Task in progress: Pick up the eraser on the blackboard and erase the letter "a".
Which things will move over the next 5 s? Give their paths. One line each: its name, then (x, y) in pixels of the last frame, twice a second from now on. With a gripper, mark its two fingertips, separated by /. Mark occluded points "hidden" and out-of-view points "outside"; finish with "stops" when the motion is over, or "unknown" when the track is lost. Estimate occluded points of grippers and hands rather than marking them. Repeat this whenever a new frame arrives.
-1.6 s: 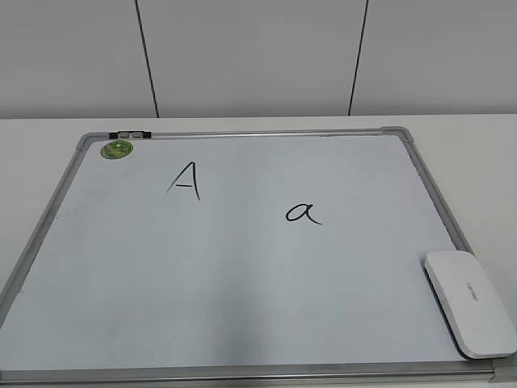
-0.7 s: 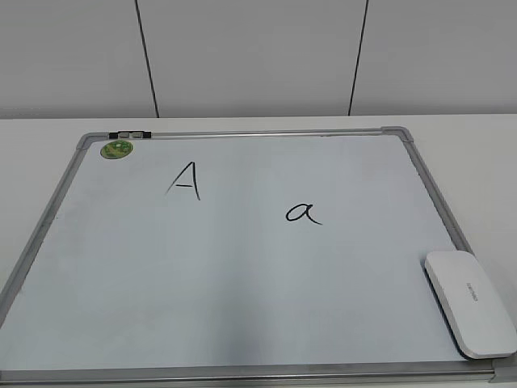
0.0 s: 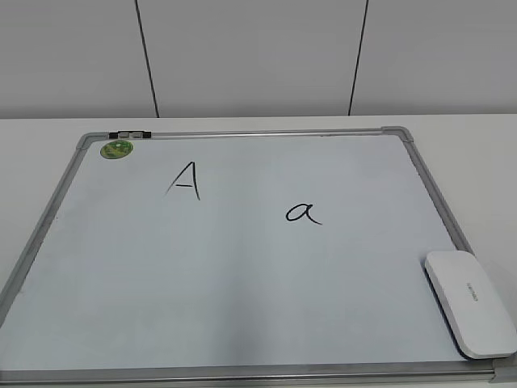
robot's left gripper: outside outside outside outside/(37, 181) (5, 207)/(49, 205) (28, 199)/(61, 196) (43, 201)/(64, 199) (39, 207)/(60, 203) (47, 215)/(63, 212) (53, 215)/(67, 212) (56, 215)/(67, 212)

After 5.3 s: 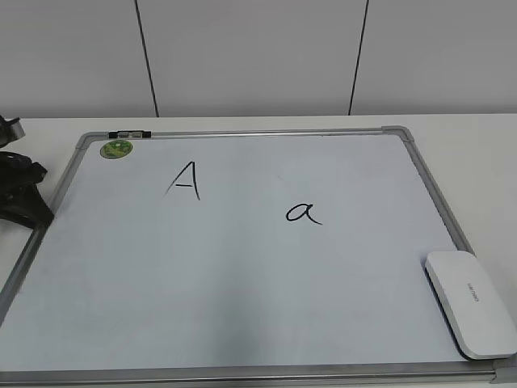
white board eraser: (471, 304) (471, 304) (471, 304) (471, 304) (471, 304) (471, 304) (471, 304) (471, 304) (471, 305) (470, 306) (475, 287)
robot's right gripper: outside outside outside outside outside (515, 319)/outside (474, 302)/outside (456, 302)/(506, 295) (442, 308)/(490, 302) (440, 309)/(481, 302) (447, 299)/(489, 292)

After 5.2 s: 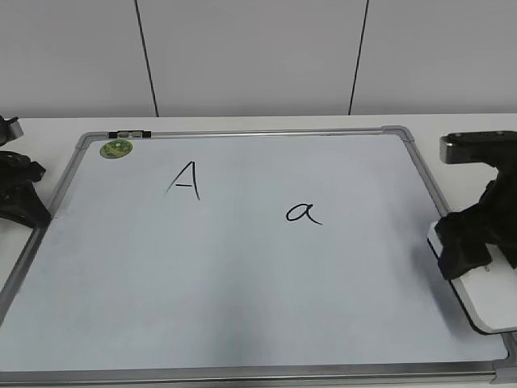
white board eraser: (479, 274) (430, 243) (381, 211) (349, 202) (332, 206) (329, 208) (308, 219) (290, 229) (310, 218) (337, 208) (327, 215)
robot's right gripper: (450, 276)/(493, 270) (424, 210)/(467, 202) (351, 185)/(386, 176) (312, 213)/(342, 202) (310, 205)/(338, 194) (307, 205)/(335, 194) (285, 218)/(313, 205) (265, 232)/(291, 214) (288, 221)/(313, 202) (327, 206)/(354, 192) (318, 212)/(345, 197)

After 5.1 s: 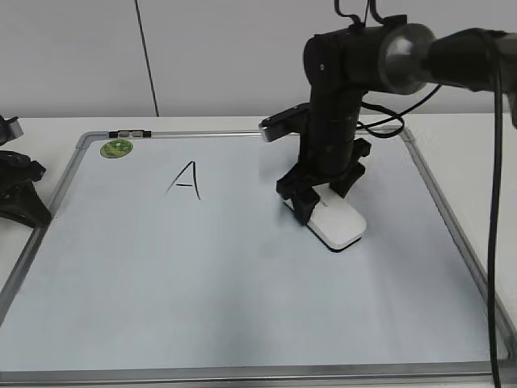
white board eraser: (325, 217) (292, 207) (322, 148) (420, 177) (451, 207) (439, 204) (435, 207) (431, 209) stops
robot's left gripper: (60, 213)/(62, 212) (60, 213)/(62, 212) (60, 213)/(62, 212) (60, 213)/(62, 212) (60, 213)/(62, 212) (60, 213)/(62, 212) (60, 213)/(62, 212) (50, 215)/(72, 209) (27, 165)/(63, 151) outside/(15, 62) outside
robot's right gripper: (304, 219)/(330, 203) (265, 212)/(292, 193) (297, 144)/(326, 126) (420, 187)/(459, 177) (422, 202)/(461, 200) (408, 204)/(445, 203) (403, 206)/(446, 204) (407, 166)/(452, 163) (407, 116)/(451, 115) (492, 34)/outside outside

